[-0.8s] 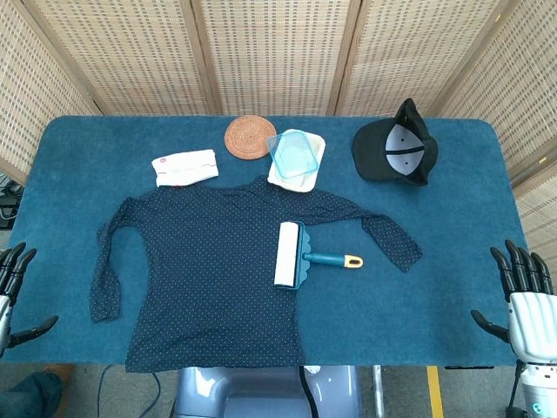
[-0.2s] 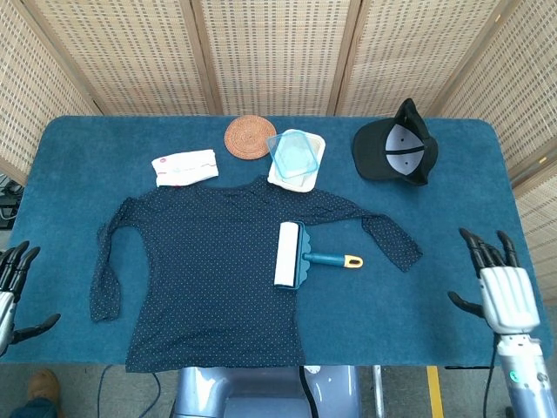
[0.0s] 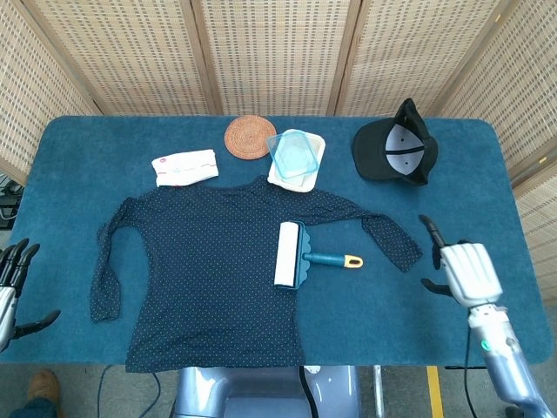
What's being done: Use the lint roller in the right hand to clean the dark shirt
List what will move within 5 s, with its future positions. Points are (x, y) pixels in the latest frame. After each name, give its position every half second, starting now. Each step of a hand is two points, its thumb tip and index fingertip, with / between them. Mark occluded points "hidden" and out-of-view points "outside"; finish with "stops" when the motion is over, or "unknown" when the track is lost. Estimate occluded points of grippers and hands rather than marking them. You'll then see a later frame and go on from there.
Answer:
teal lint roller with white roll: (306, 257) (306, 257) (306, 257) (306, 257) (306, 256) (294, 253) (265, 260) (250, 265) (278, 252) (296, 243) (253, 265)
left robot hand: (60, 312)/(39, 245) (64, 307)/(45, 241) (60, 305)/(41, 239) (58, 303)/(37, 237) (58, 302)/(37, 236) (58, 301)/(37, 235) (58, 299)/(37, 234) (57, 298)/(37, 233) (59, 299)/(40, 234) stops
right robot hand: (422, 280)/(420, 216) (352, 272)/(343, 228) (336, 271)/(329, 241) (332, 268)/(327, 247) (330, 266)/(325, 250) (317, 260)/(311, 245) (281, 262)/(272, 249) (260, 263)/(249, 252) (287, 251)/(275, 240) (306, 242)/(293, 231) (262, 263)/(248, 253)

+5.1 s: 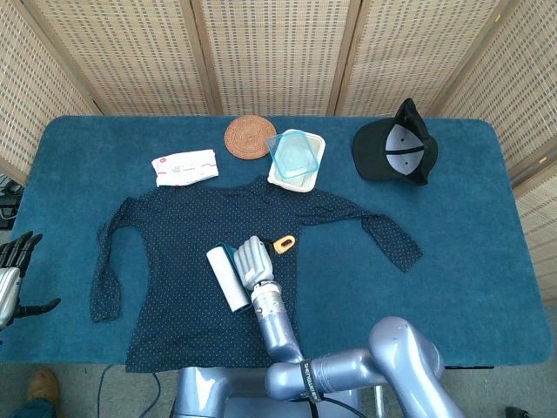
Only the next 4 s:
teal lint roller with white roll: (244, 269) (252, 264) (298, 240) (262, 263) (239, 282) (285, 255) (293, 256) (298, 256) (298, 256)
left robot hand: (60, 299)/(42, 234) (60, 300)/(43, 235) (63, 300)/(45, 235) (61, 300)/(43, 235) (61, 300)/(43, 235) (64, 301)/(46, 236) (64, 303)/(46, 237) (60, 306)/(40, 239) (55, 308)/(31, 241)
right robot hand: (252, 267)/(238, 258) (261, 262)/(247, 252) (305, 239)/(292, 229) (270, 262)/(256, 253) (248, 280)/(233, 272) (294, 253)/(280, 243) (320, 256)/(300, 213) (366, 266)/(350, 204) (413, 278)/(406, 219)

